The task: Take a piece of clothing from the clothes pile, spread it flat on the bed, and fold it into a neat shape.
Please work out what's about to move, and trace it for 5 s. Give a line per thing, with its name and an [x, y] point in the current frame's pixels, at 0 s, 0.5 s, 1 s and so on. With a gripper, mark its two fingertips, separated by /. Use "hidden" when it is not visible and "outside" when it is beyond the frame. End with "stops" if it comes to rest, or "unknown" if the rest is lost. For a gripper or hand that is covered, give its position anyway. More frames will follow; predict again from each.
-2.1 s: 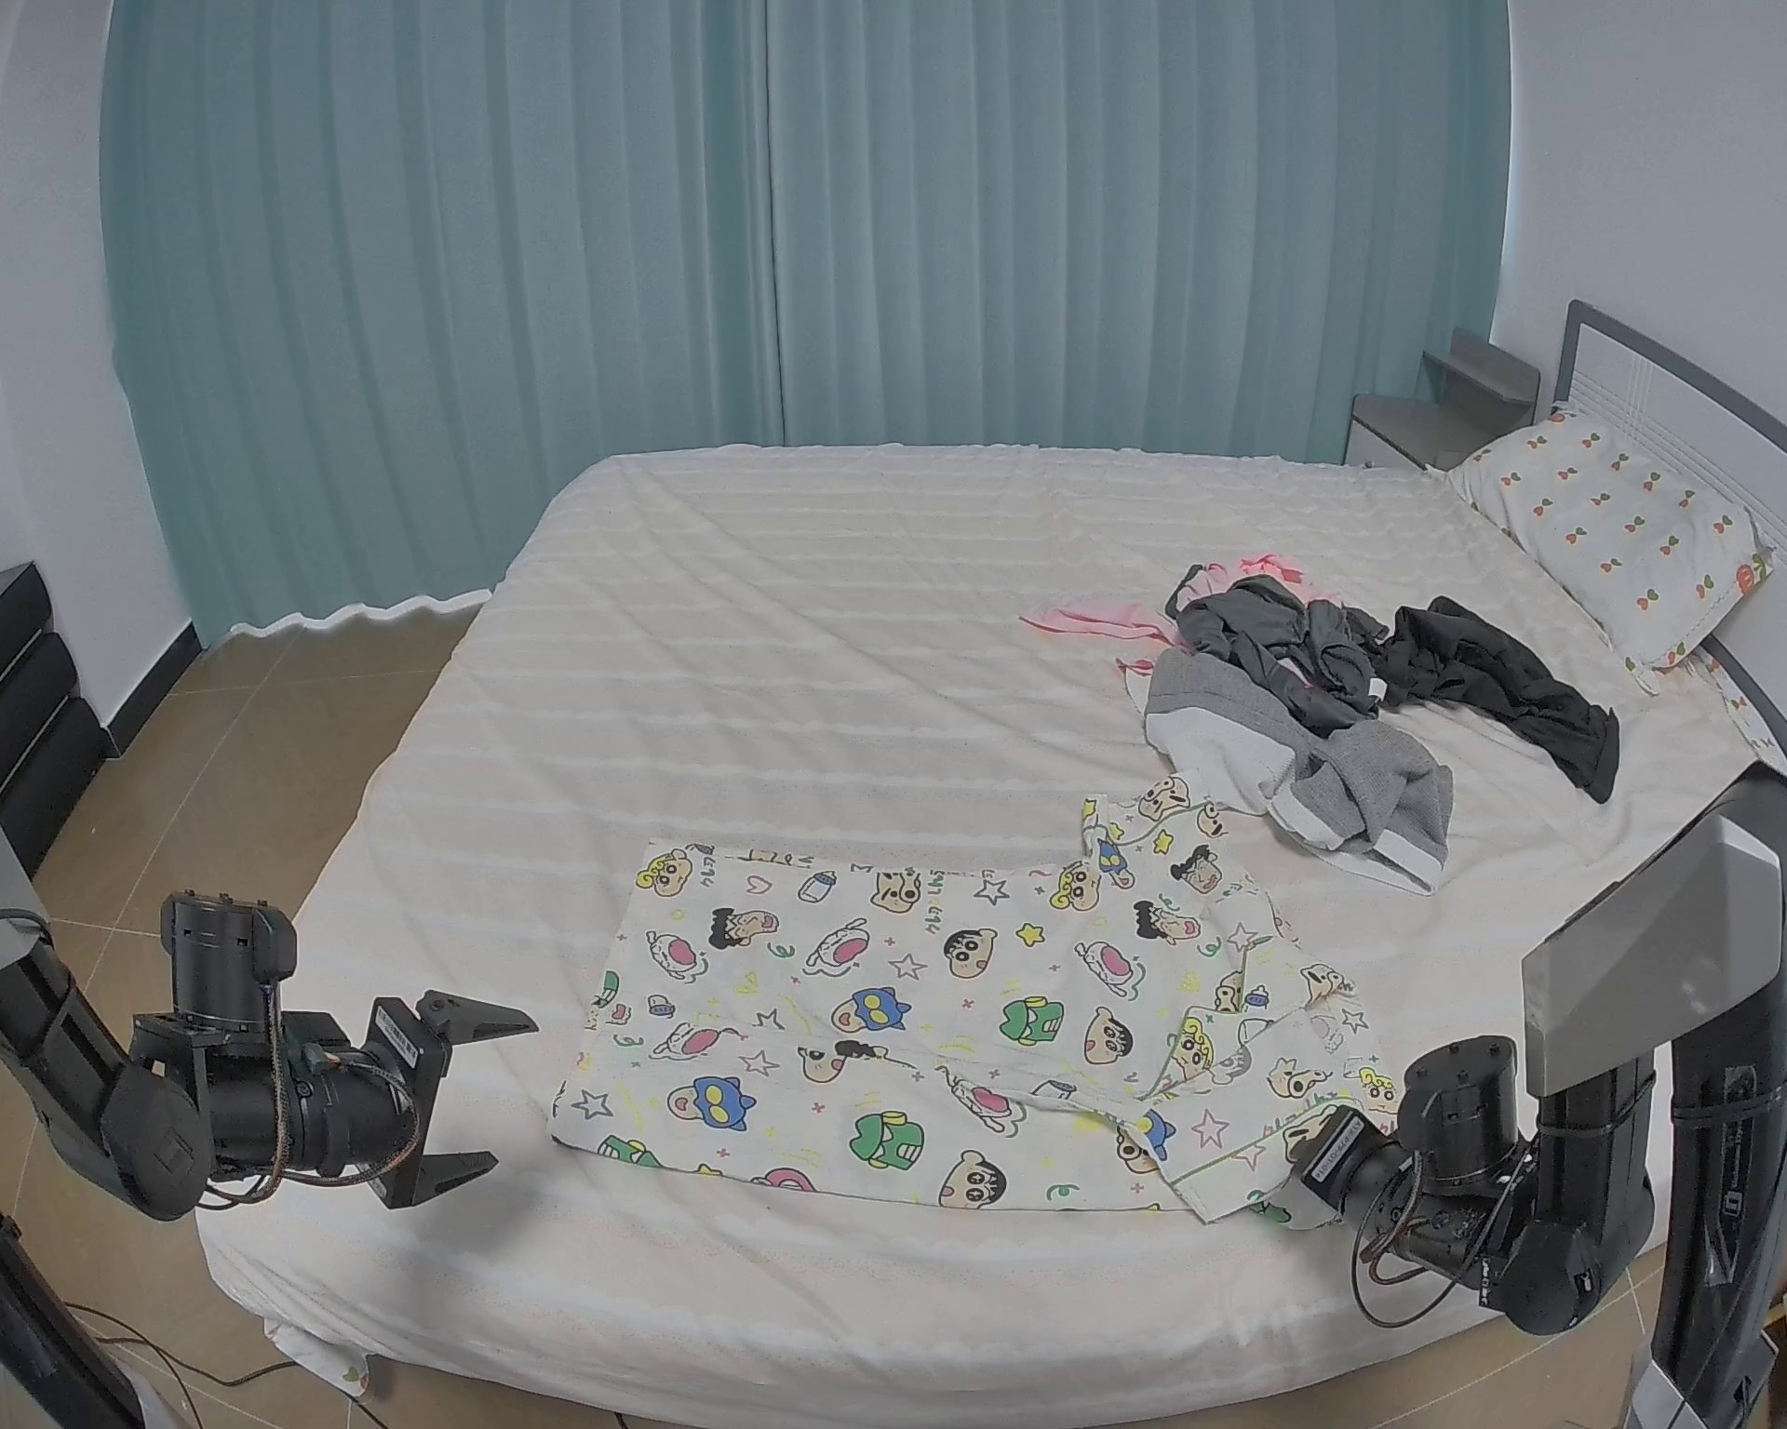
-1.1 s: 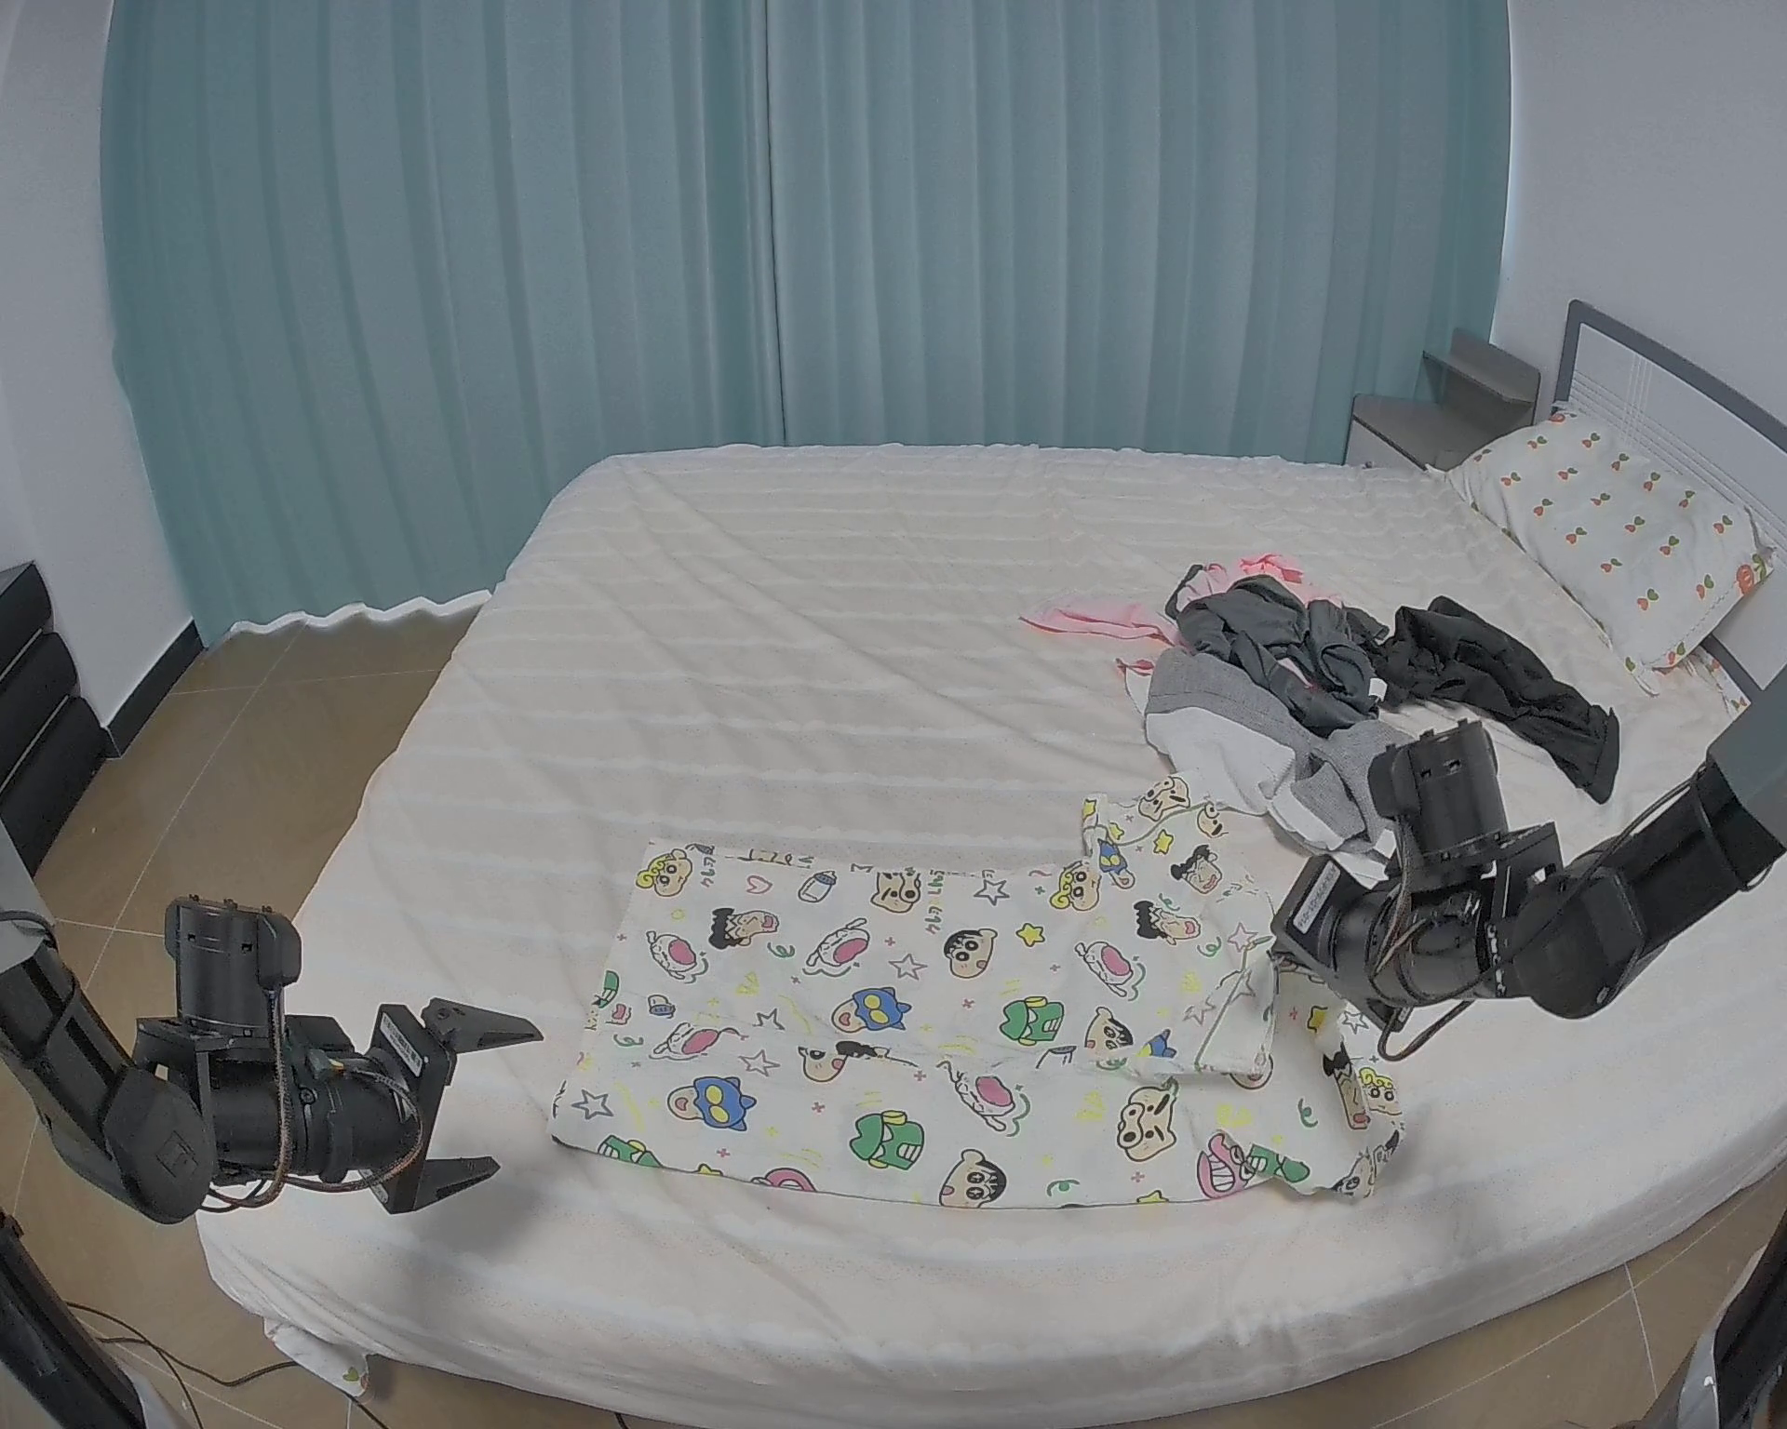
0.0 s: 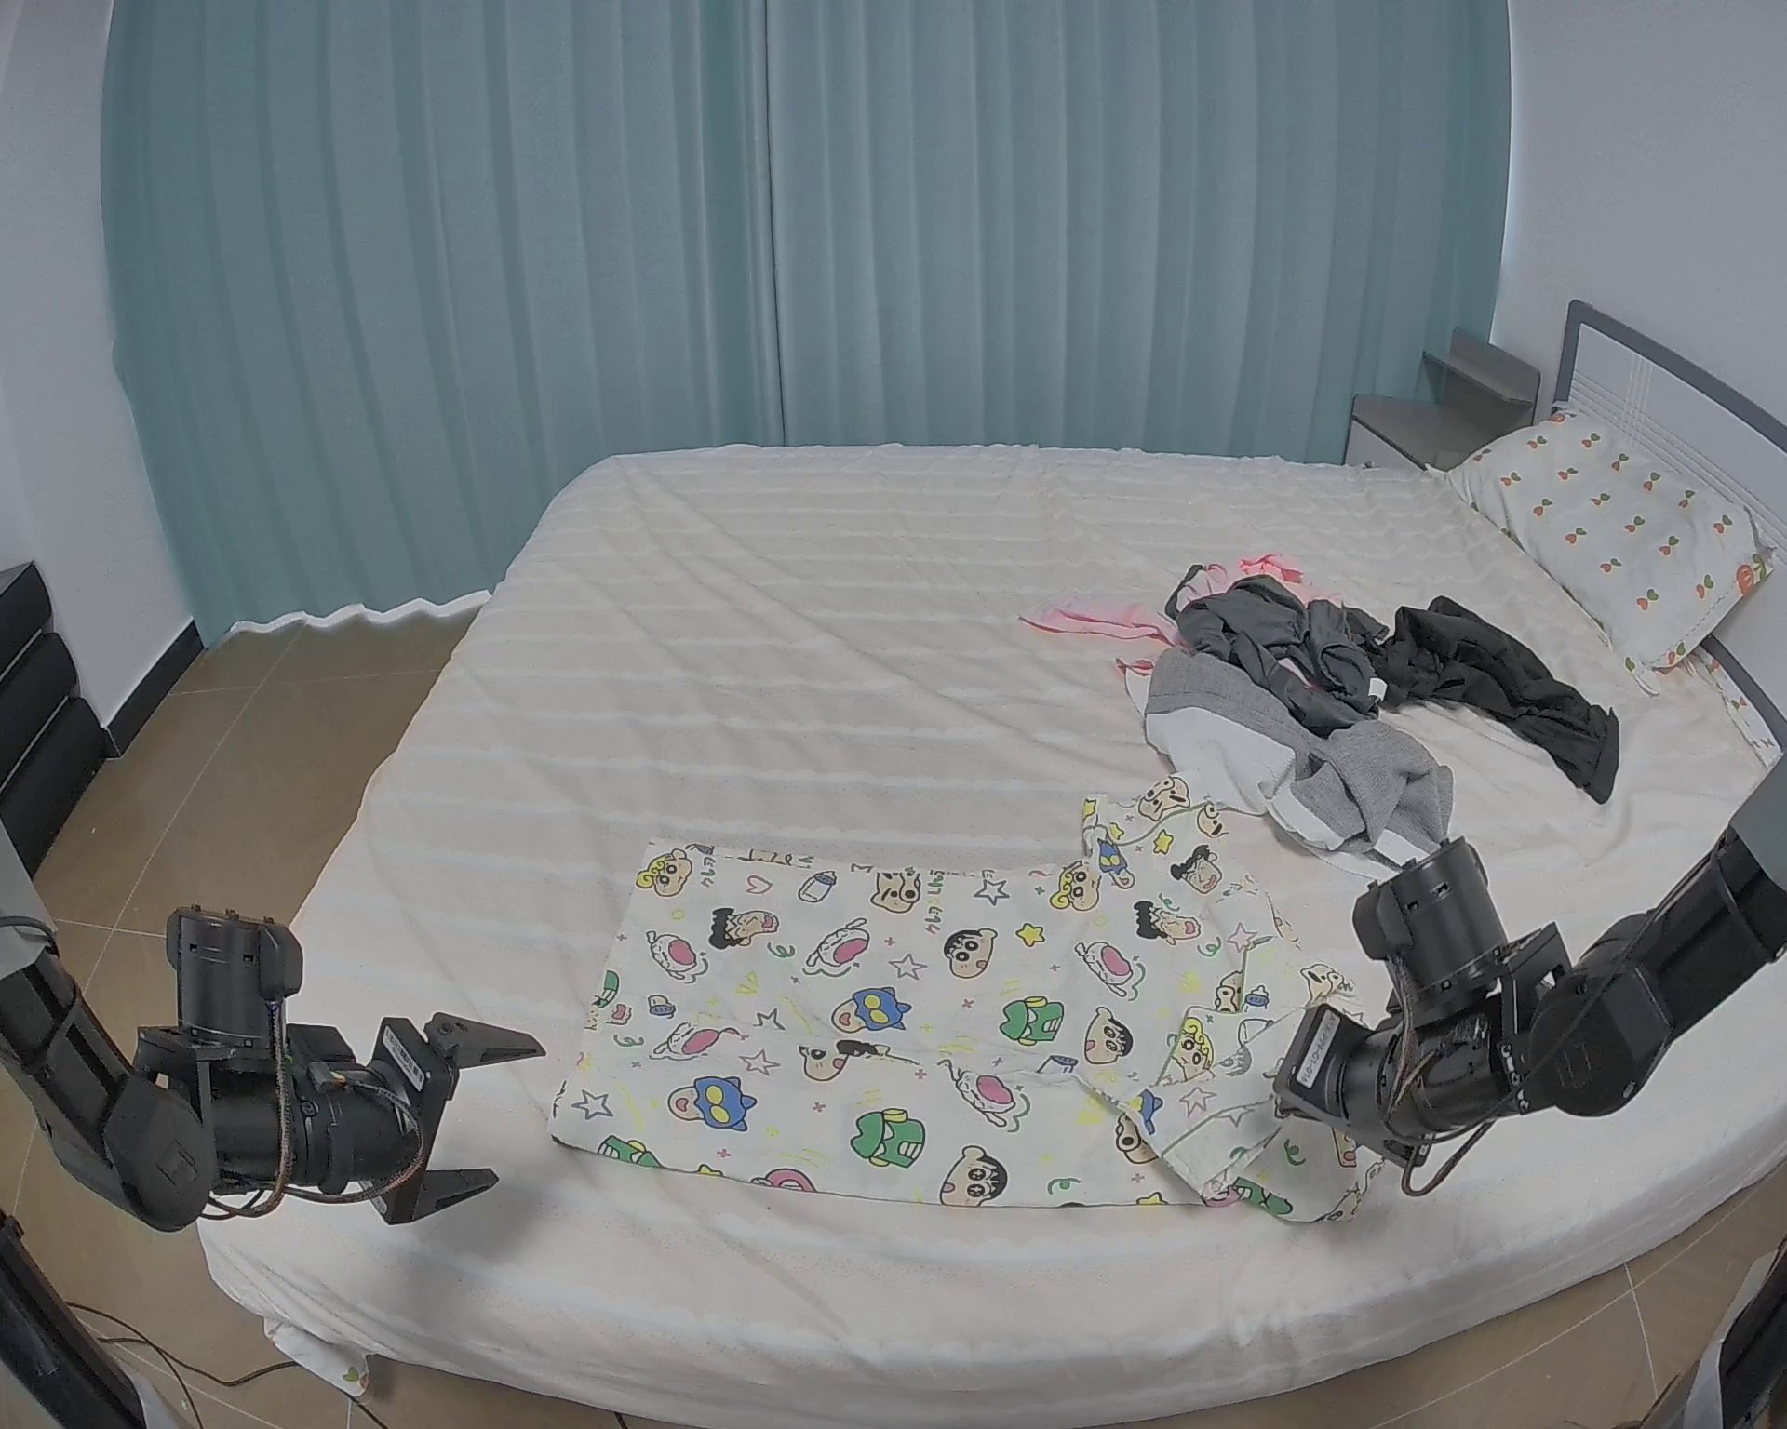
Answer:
robot's right gripper: [1285, 1115]/[1290, 1118] [1234, 1162]/[1299, 1193] [1242, 1142]/[1351, 1197] [1278, 1020]/[1360, 1055] [1263, 1077]/[1340, 1097] [1275, 1096]/[1311, 1105] [1302, 1059]/[1305, 1060] [1317, 1023]/[1320, 1024] [1300, 1018]/[1333, 1031] [1275, 1008]/[1349, 1039] [1196, 1085]/[1273, 1117]

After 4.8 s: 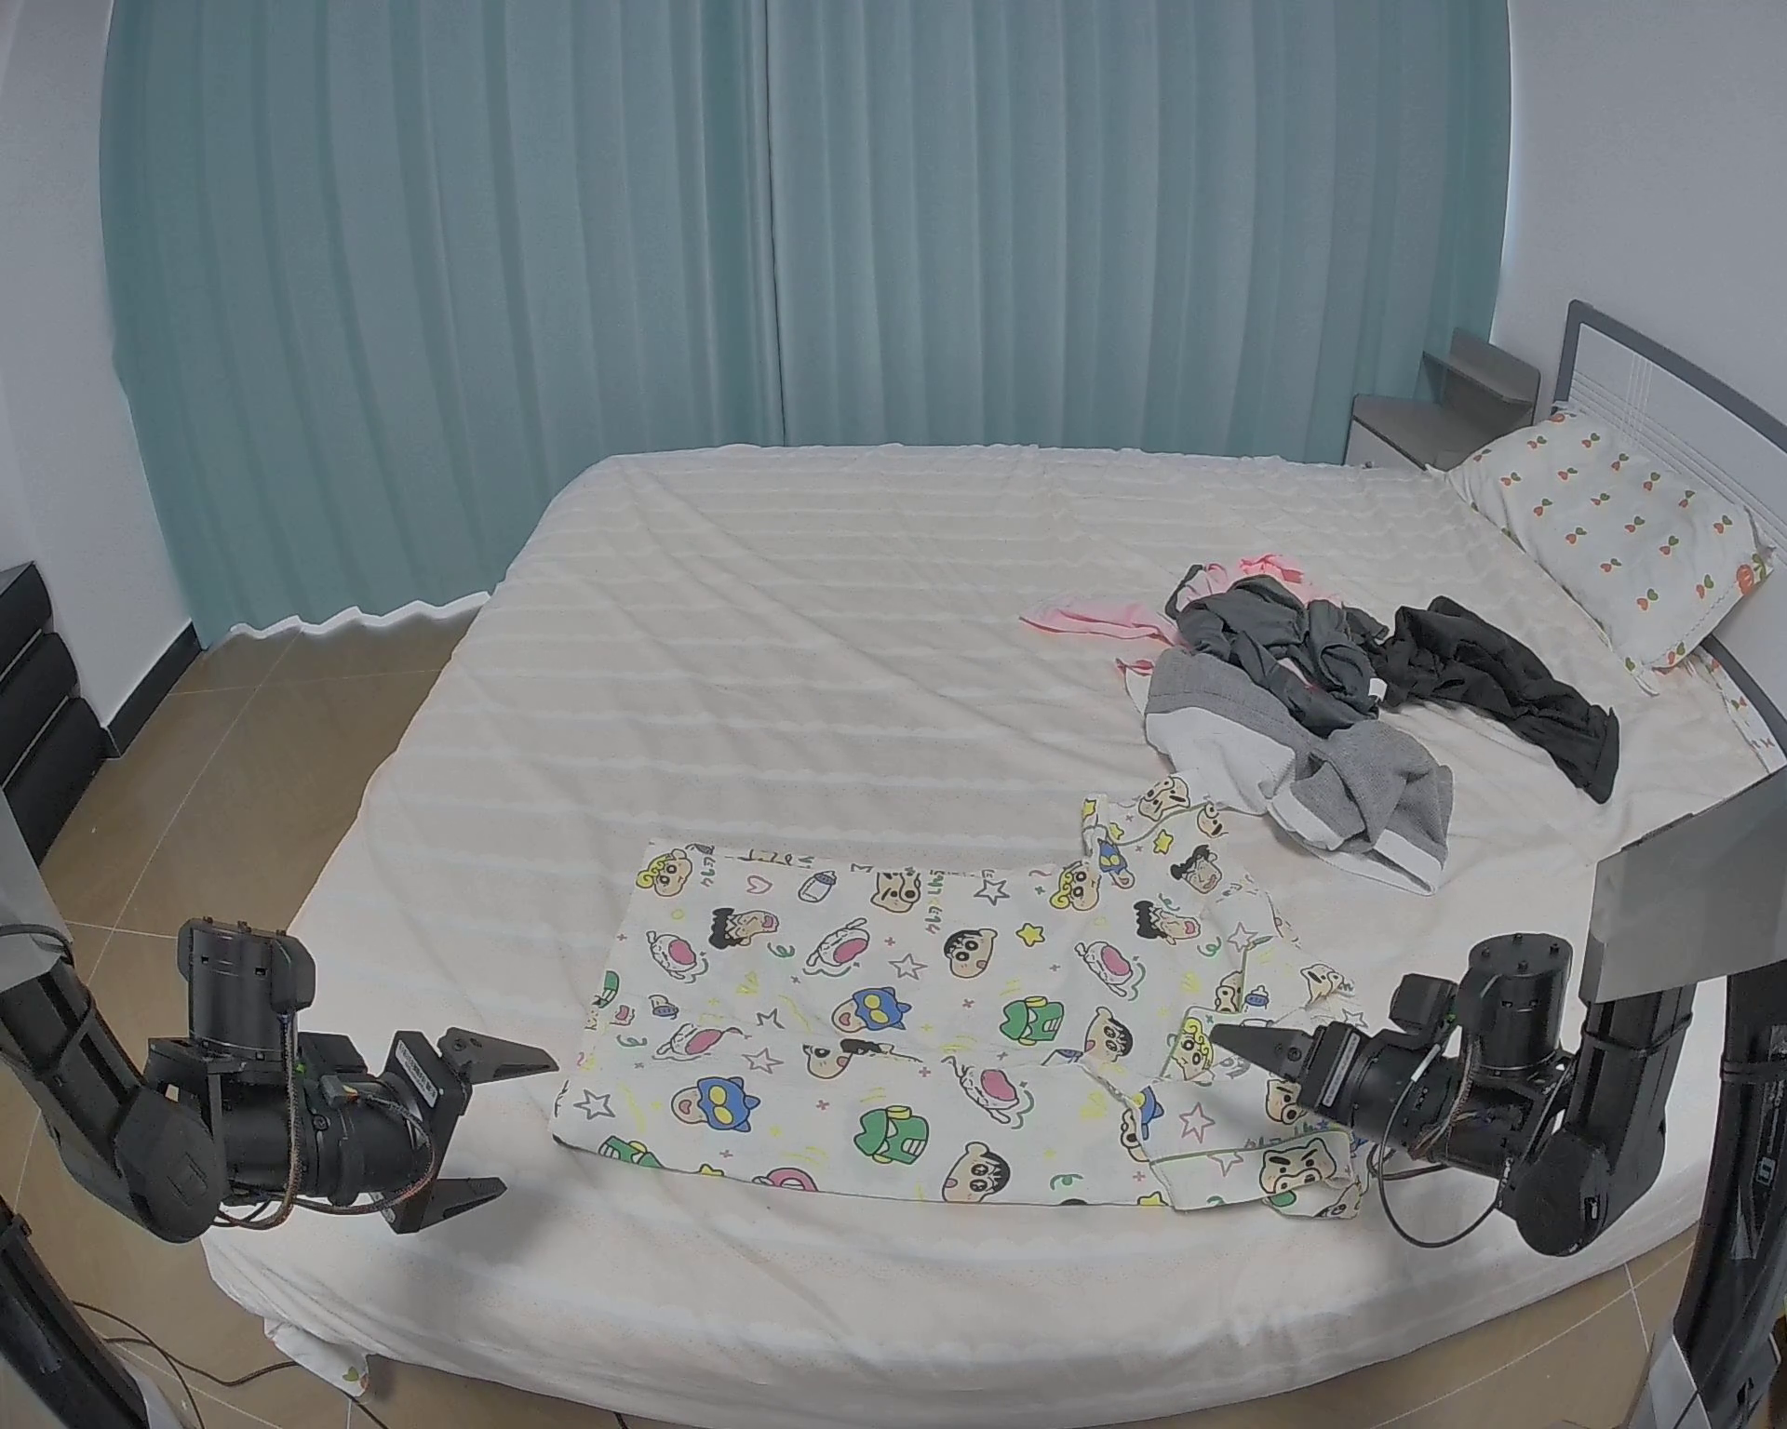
white cartoon-print pajama shirt: [994, 1027] [994, 1027] [994, 1027] [994, 1058] [997, 1119] stops
robot's left gripper: [502, 1185]/[551, 1069] [503, 1185]/[552, 1071] [502, 1175]/[550, 1059] [499, 1163]/[544, 1044] [500, 1159]/[546, 1041] [526, 941]/[589, 848] [569, 935]/[657, 897] [606, 962]/[696, 932] [662, 956]/[665, 955] [651, 933]/[655, 932] [629, 904]/[633, 902]
robot's right gripper: [1212, 1041]/[1285, 1078] [1210, 1124]/[1289, 1153] [1231, 1079]/[1307, 1114] [1246, 1029]/[1320, 1065] [1247, 1024]/[1320, 1061] [1251, 1010]/[1326, 1048] [1238, 1021]/[1317, 1056] [1225, 1036]/[1308, 1068] [1227, 1001]/[1308, 1035] [1236, 913]/[1318, 956] [1207, 919]/[1288, 962]

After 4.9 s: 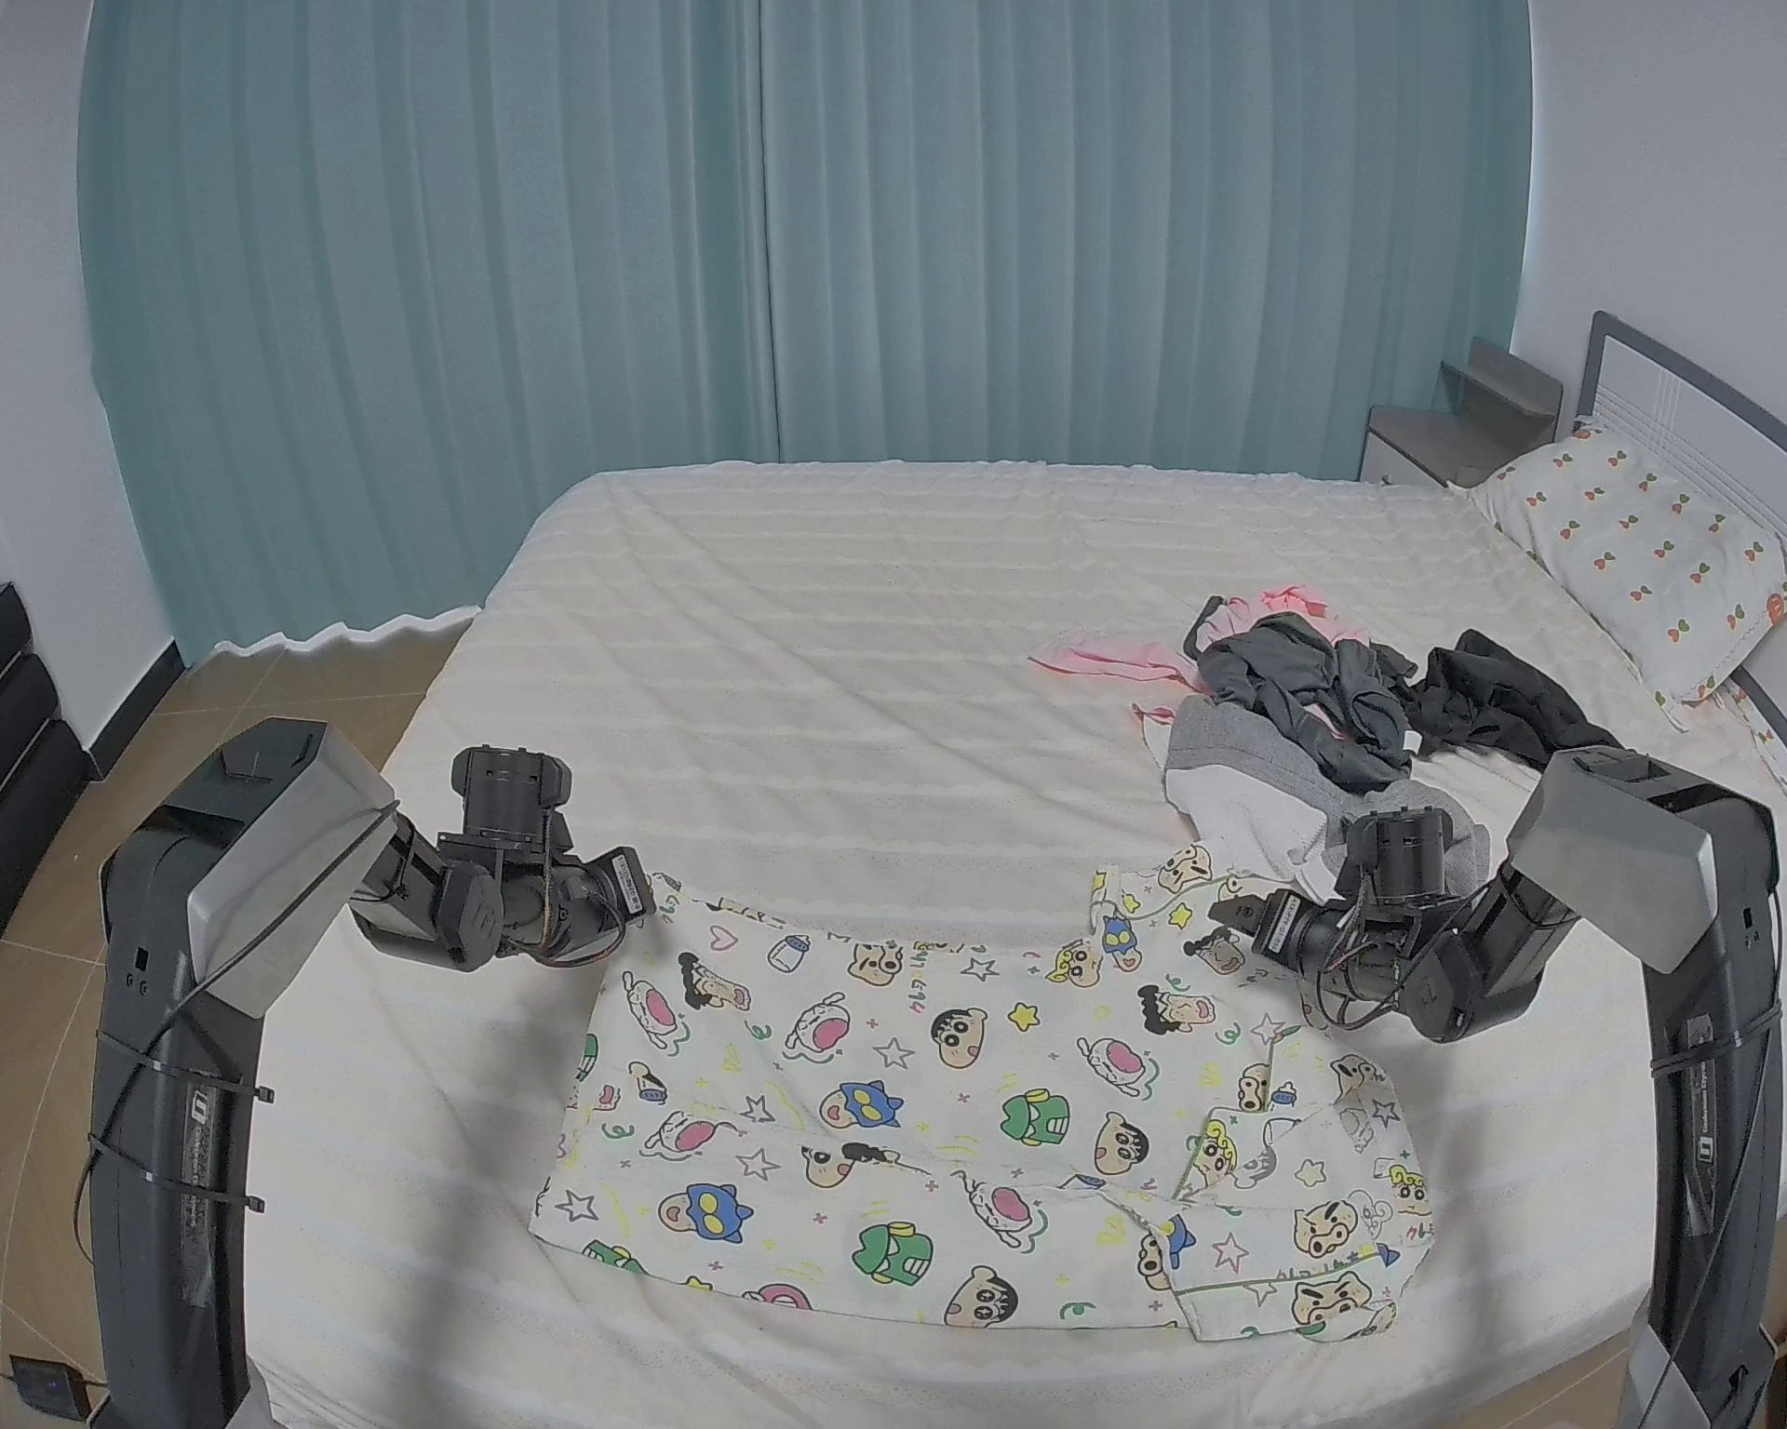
white cartoon-print pajama shirt: [991, 1111] [991, 1111] [991, 1111] [988, 1100] [986, 1097] [986, 1119] [986, 1142] [986, 1164] [996, 1176] stops
robot's left gripper: [632, 905]/[636, 904] [627, 904]/[630, 903] [624, 906]/[627, 904] [614, 890]/[618, 888] [605, 881]/[609, 879] [595, 885]/[599, 884] [581, 916]/[585, 915] [569, 998]/[573, 997] [571, 1064]/[576, 1063] [527, 1086]/[627, 1076] [498, 1048]/[573, 976]
robot's right gripper: [1213, 916]/[1294, 960] [1176, 916]/[1229, 941] [1225, 915]/[1229, 918] [1253, 875]/[1256, 878] [1263, 885]/[1267, 887] [1276, 908]/[1279, 910] [1304, 953]/[1308, 954] [1329, 1056]/[1333, 1056] [1322, 1189]/[1325, 1188] [1333, 1171]/[1336, 1170] [1254, 1030]/[1258, 1029]

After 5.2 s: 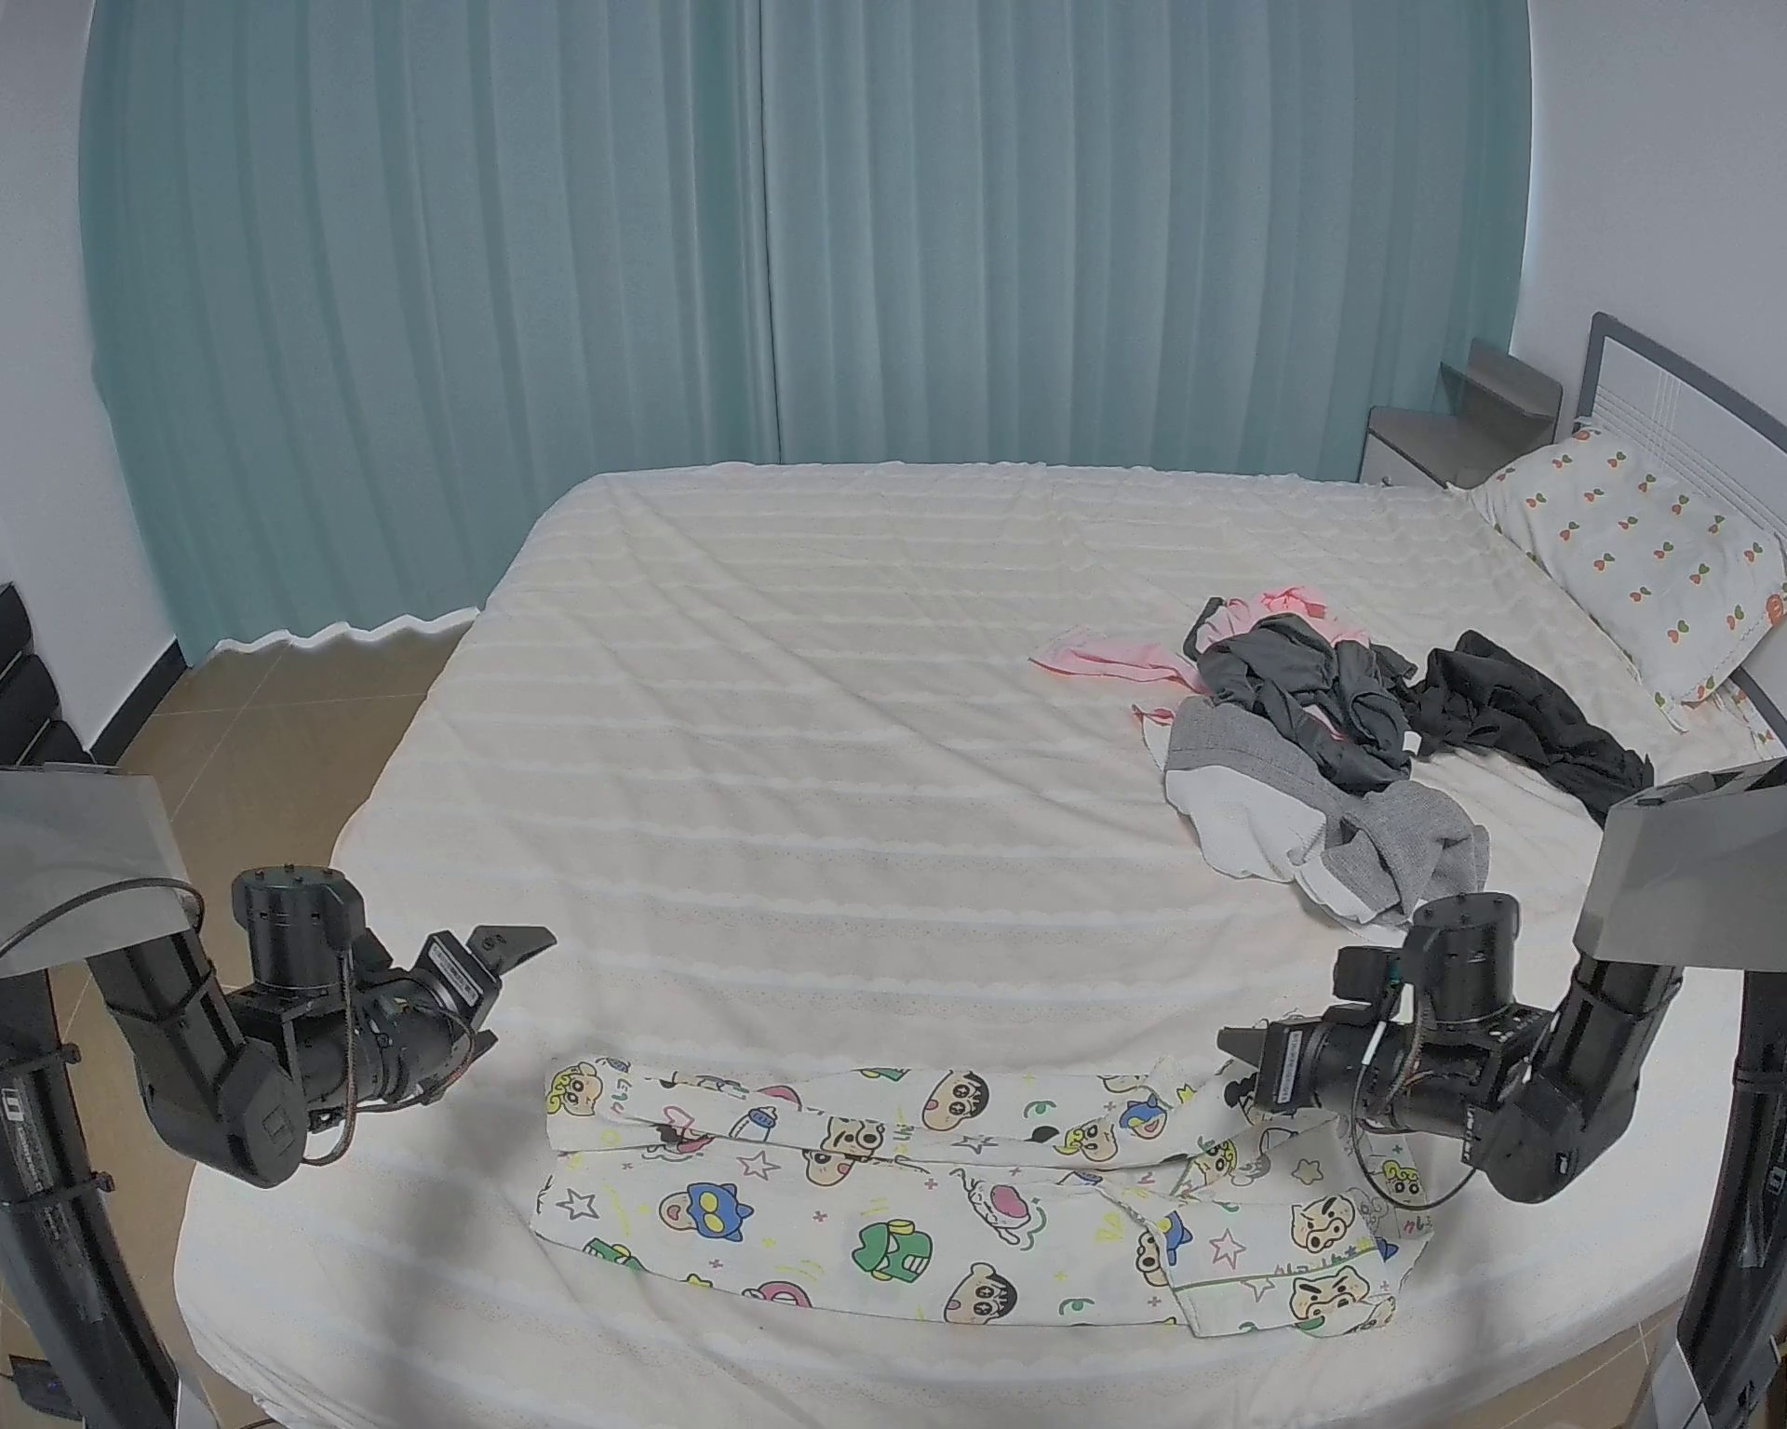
robot's left gripper: [488, 1034]/[540, 938] [465, 1028]/[499, 926] [467, 1055]/[502, 954] [477, 1071]/[511, 971] [482, 1081]/[517, 984] stops
robot's right gripper: [1218, 1049]/[1223, 1049] [1254, 1154]/[1259, 1153] [1263, 1196]/[1277, 1195] [1242, 1060]/[1344, 1076] [1229, 1026]/[1326, 1043] [1204, 1032]/[1298, 1049] [1183, 1069]/[1281, 1071] [1220, 1096]/[1285, 1088] [1264, 1106]/[1269, 1106] [1293, 1195]/[1298, 1194] [1279, 1186]/[1318, 1178]

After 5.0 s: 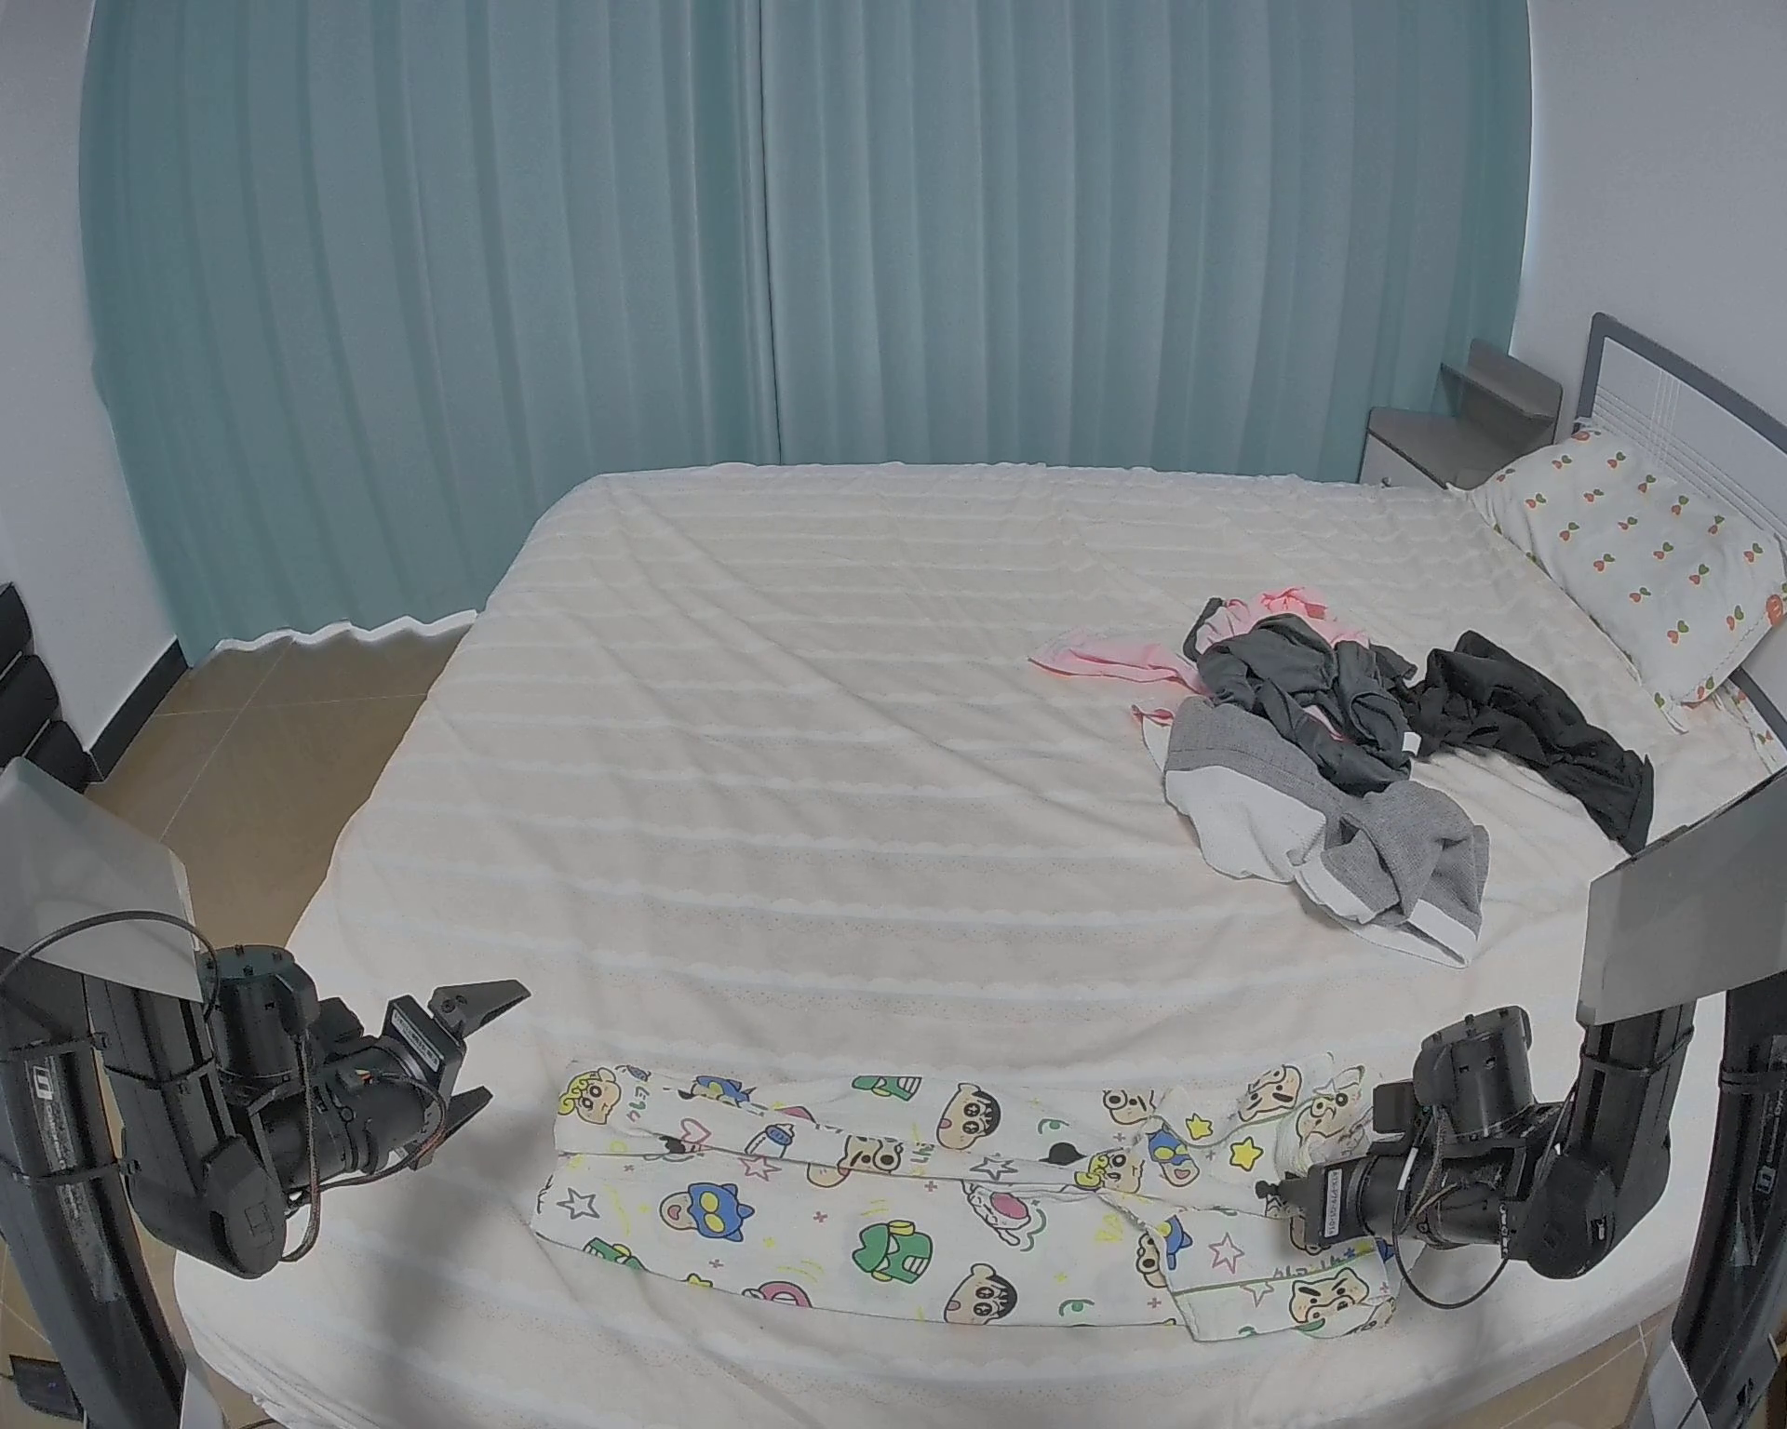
robot's left gripper: [485, 1091]/[520, 994] [485, 1091]/[520, 994] [485, 1091]/[520, 995] [485, 1091]/[520, 994] [486, 1089]/[529, 1000] [535, 1068]/[605, 1001] [550, 1052]/[628, 1006] [559, 1069]/[644, 1038] [590, 1087]/[665, 1068] [616, 1067]/[620, 1066] [615, 994]/[619, 993]
robot's right gripper: [1279, 1186]/[1318, 1178] [1281, 1141]/[1389, 1132] [1166, 1079]/[1275, 1074] [1196, 1125]/[1298, 1141] [1217, 1142]/[1311, 1175] [1213, 1111]/[1295, 1163] [1189, 1129]/[1274, 1178] [1187, 1128]/[1272, 1177] [1187, 1126]/[1272, 1175] [1186, 1120]/[1270, 1170] [1180, 1095]/[1261, 1148]

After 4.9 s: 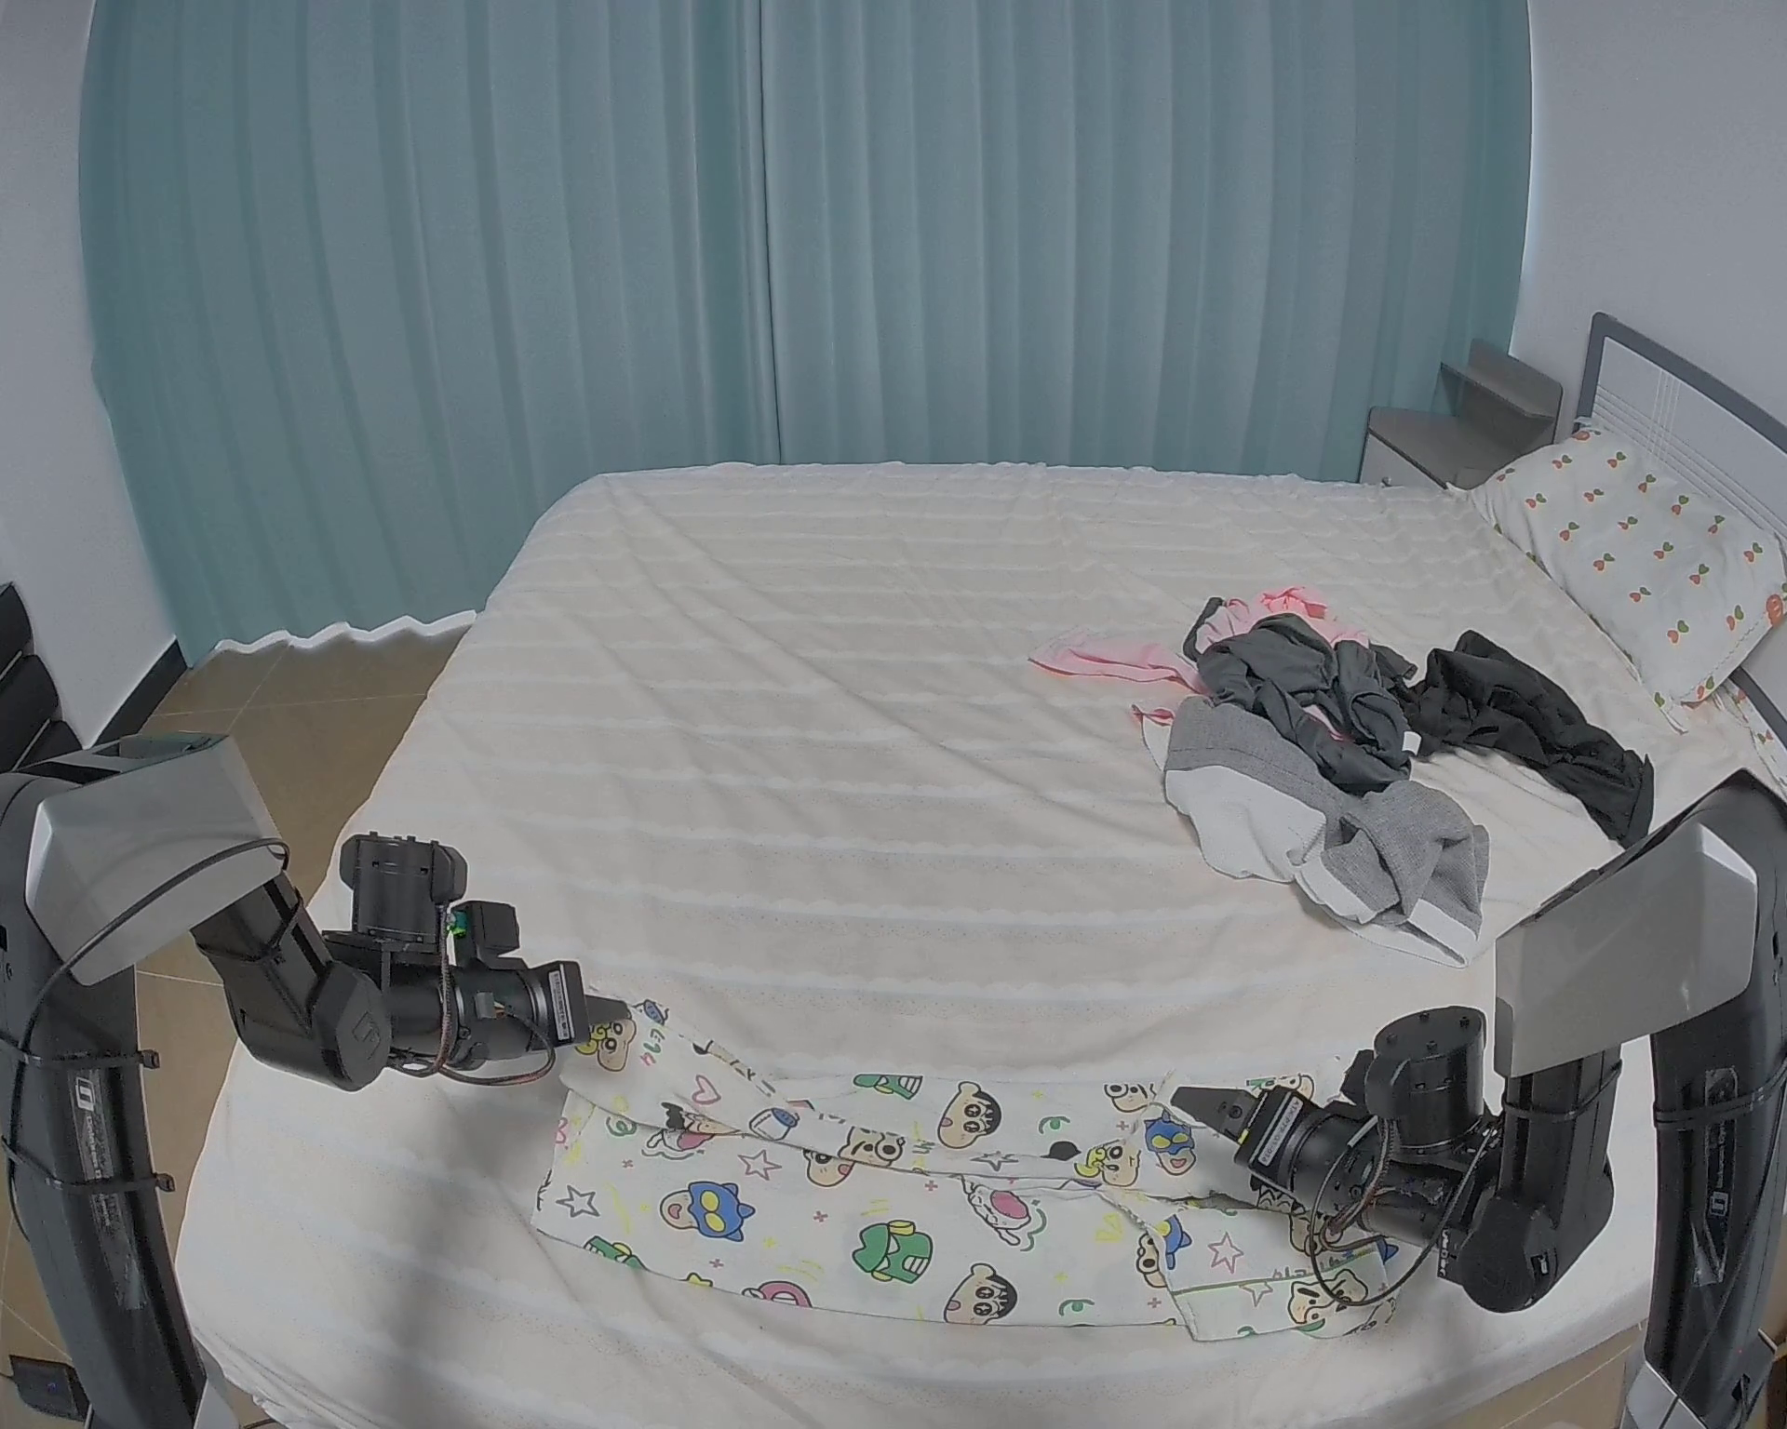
white cartoon-print pajama shirt: [991, 1186] [987, 1181] [983, 1175] [994, 1189] [994, 1189] [994, 1189] [994, 1189] [994, 1189] [994, 1189] [994, 1189] [930, 1172]
robot's left gripper: [616, 1008]/[620, 1006] [612, 975]/[615, 974] [587, 1000]/[591, 999] [576, 1083]/[580, 1083] [558, 1127]/[579, 1133] [496, 1118]/[581, 1132] [527, 1105]/[625, 1081] [555, 1107]/[665, 1122] [615, 1134]/[621, 1136] [600, 1113]/[606, 1113] [519, 1046]/[525, 1045]
robot's right gripper: [1181, 1095]/[1263, 1147] [1177, 1096]/[1257, 1149] [1175, 1109]/[1256, 1161] [1173, 1116]/[1255, 1167] [1173, 1118]/[1255, 1168] [1172, 1120]/[1255, 1170] [1171, 1126]/[1255, 1174] [1172, 1128]/[1256, 1176] [1178, 1134]/[1262, 1182] [1190, 1108]/[1267, 1163] [1245, 1019]/[1306, 1093]

